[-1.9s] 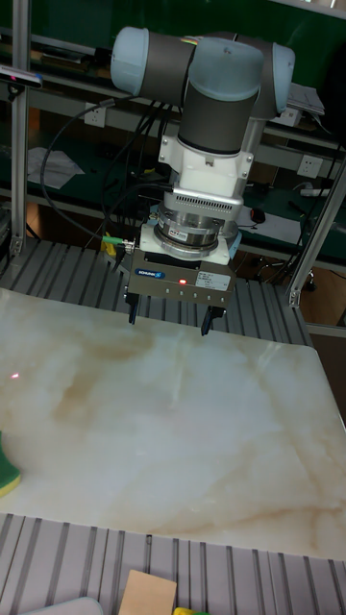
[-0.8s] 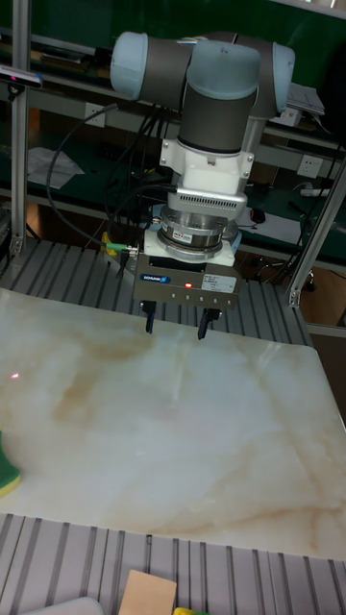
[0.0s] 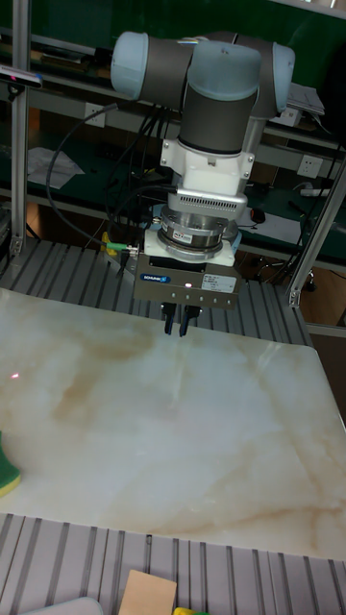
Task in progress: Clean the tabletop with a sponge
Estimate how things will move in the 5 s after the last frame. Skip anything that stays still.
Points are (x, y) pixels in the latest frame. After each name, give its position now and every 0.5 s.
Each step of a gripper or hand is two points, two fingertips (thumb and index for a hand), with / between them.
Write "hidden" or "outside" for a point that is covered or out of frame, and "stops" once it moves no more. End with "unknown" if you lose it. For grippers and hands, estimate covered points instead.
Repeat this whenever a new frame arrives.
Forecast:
robot gripper: (169, 334)/(182, 336) (171, 334)/(179, 335) (170, 332)/(177, 333) (168, 328)/(175, 329) (168, 326)/(175, 327) (171, 324)/(178, 325) (171, 324)/(178, 325) (171, 323)/(178, 324) (170, 323)/(177, 324) (170, 327)/(177, 328) (176, 330)/(183, 331)

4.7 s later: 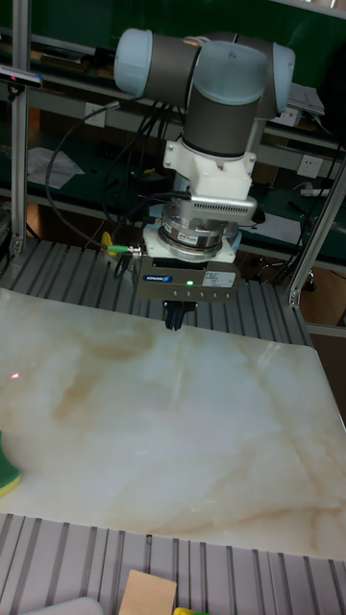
robot gripper: (169, 329)/(176, 330) (180, 331)/(187, 332) (180, 340)/(187, 340) (167, 360)/(174, 360) (130, 389)/(137, 388) (91, 406)/(98, 405) (73, 407)/(81, 406) (76, 408)/(83, 406) (49, 428)/(56, 426) (24, 449)/(28, 446) (0, 469)/(0, 464)

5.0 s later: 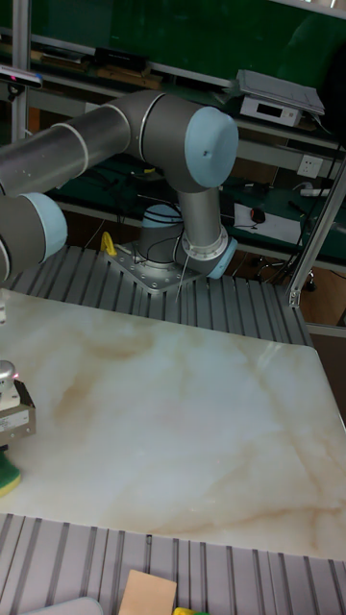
robot gripper: (0, 469)/(0, 464) (0, 475)/(16, 460) (0, 468)/(16, 454) (0, 467)/(17, 452) (0, 469)/(17, 454) (0, 471)/(18, 456) (0, 471)/(16, 457) (0, 471)/(13, 459) (0, 472)/(11, 460) (0, 468)/(14, 457) (0, 464)/(18, 454)

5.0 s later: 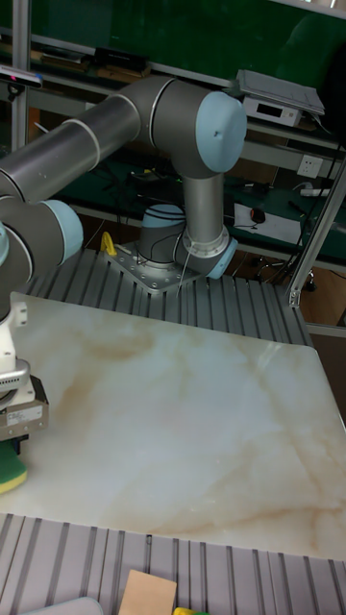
green and yellow sponge: (4, 464) (5, 460) (10, 469) (20, 476) (34, 483) (48, 490) (64, 493) (77, 496) (81, 496) (85, 497) (90, 497)
robot gripper: (0, 464)/(18, 454) (0, 459)/(21, 451) (0, 468)/(28, 460) (6, 475)/(40, 469) (15, 482)/(56, 476) (25, 488)/(71, 483) (39, 492)/(87, 487) (53, 493)/(101, 490) (58, 494)/(105, 490) (62, 494)/(109, 491) (66, 494)/(113, 491)

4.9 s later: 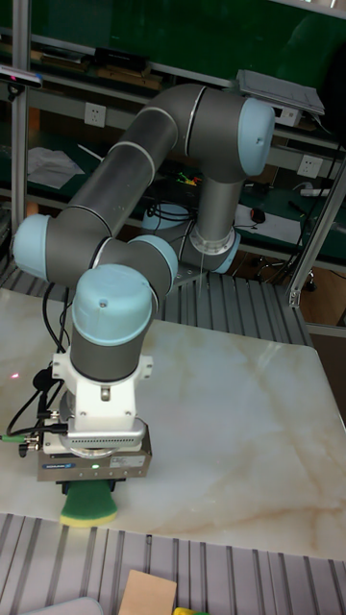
green and yellow sponge: (89, 497) (94, 497) (99, 497) (105, 496) (108, 496) (105, 499) (104, 502) (103, 504) (103, 505) (104, 504) (105, 503)
robot gripper: (65, 494)/(112, 491) (71, 494)/(117, 491) (76, 494)/(122, 492) (82, 493)/(128, 491) (84, 493)/(131, 491) (82, 496)/(129, 494) (81, 499)/(128, 497) (80, 502)/(127, 500) (80, 503)/(127, 502) (81, 501)/(128, 500) (82, 500)/(129, 500)

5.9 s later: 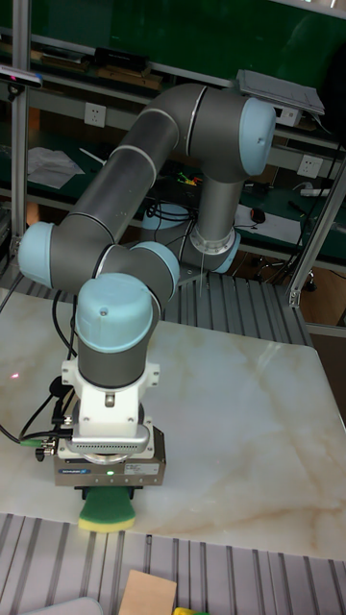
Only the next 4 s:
green and yellow sponge: (108, 502) (107, 502) (105, 503) (101, 508) (97, 512) (98, 511) (98, 507) (97, 496) (92, 486)
robot gripper: (85, 499)/(131, 498) (84, 499)/(131, 498) (82, 501)/(129, 499) (77, 506)/(125, 503) (73, 512)/(121, 506) (73, 511)/(121, 506) (74, 507)/(122, 502) (72, 496)/(120, 492) (68, 488)/(116, 483)
human hand: outside outside outside outside outside outside outside (332, 507)/(311, 504) (299, 512)/(259, 511)

